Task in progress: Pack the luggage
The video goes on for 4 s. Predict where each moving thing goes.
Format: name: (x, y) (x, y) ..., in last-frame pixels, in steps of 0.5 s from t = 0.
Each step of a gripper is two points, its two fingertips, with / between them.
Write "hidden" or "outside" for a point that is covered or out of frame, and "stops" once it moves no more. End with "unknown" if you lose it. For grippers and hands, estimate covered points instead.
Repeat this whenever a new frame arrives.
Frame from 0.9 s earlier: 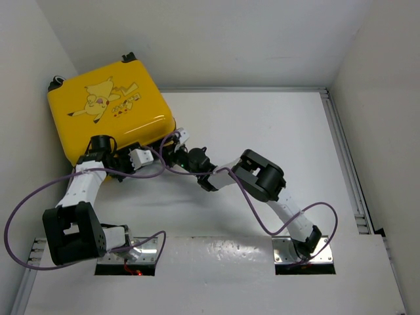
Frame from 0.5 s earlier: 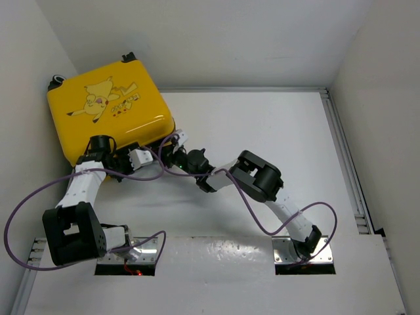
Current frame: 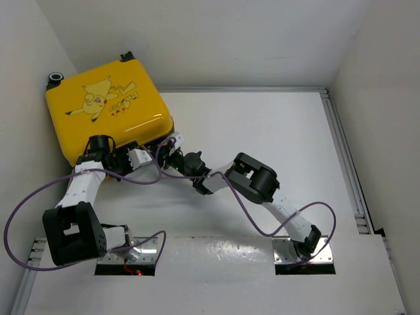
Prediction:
robot's left gripper: (133, 169)/(134, 170) (133, 168)/(134, 170) (133, 167)/(134, 169) (133, 165)/(134, 167) (133, 167)/(133, 168) (132, 168)/(133, 170) (128, 166)/(128, 168) (127, 163)/(127, 165) (126, 150)/(135, 169)
robot's right gripper: (150, 152)/(155, 148) (149, 152)/(155, 147) (149, 148)/(155, 144) (153, 142)/(153, 142) (155, 144)/(155, 144) (168, 140)/(168, 140) (182, 127)/(182, 127) (172, 115)/(172, 115) (201, 113)/(213, 107)

